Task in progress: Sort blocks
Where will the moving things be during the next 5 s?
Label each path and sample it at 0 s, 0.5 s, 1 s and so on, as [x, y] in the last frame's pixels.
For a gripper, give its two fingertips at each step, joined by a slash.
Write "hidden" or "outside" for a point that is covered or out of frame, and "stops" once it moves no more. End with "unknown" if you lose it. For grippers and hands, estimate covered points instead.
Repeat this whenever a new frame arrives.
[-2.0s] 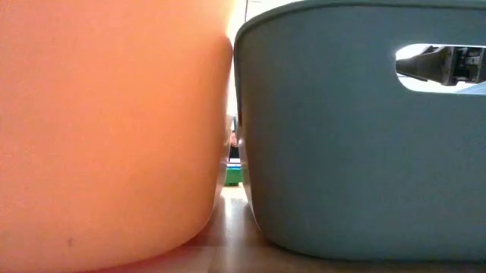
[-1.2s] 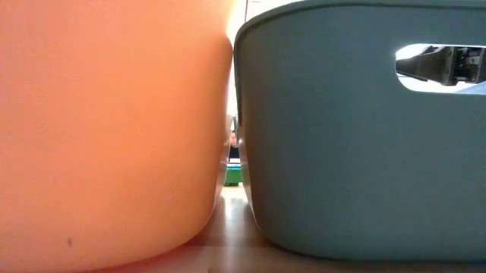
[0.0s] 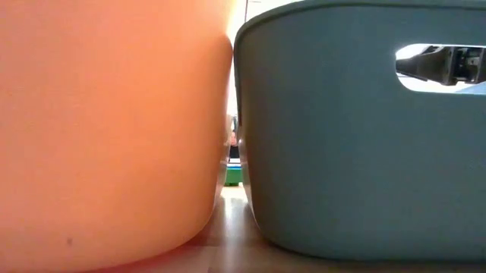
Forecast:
black robot gripper: [368, 65]/[372, 61] [365, 43]/[380, 40] [365, 41]/[381, 38] [361, 47]/[376, 44] [349, 53]/[364, 50] [338, 53]/[353, 49] outside outside outside outside outside

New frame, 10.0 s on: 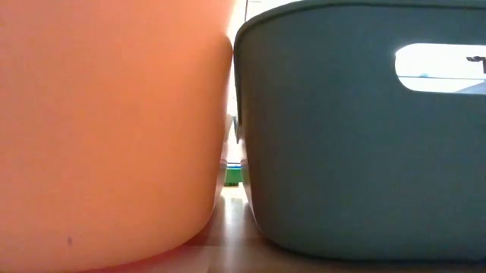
black robot gripper: outside outside [416, 75]/[428, 77] [397, 64]/[409, 67] outside outside outside outside outside [452, 74]/[456, 76] outside

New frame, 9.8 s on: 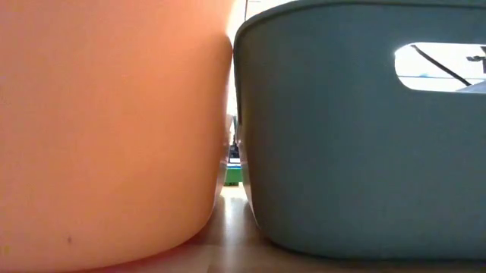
black robot gripper: outside outside outside [384, 70]/[393, 71] outside outside outside outside outside outside [410, 71]/[431, 67]

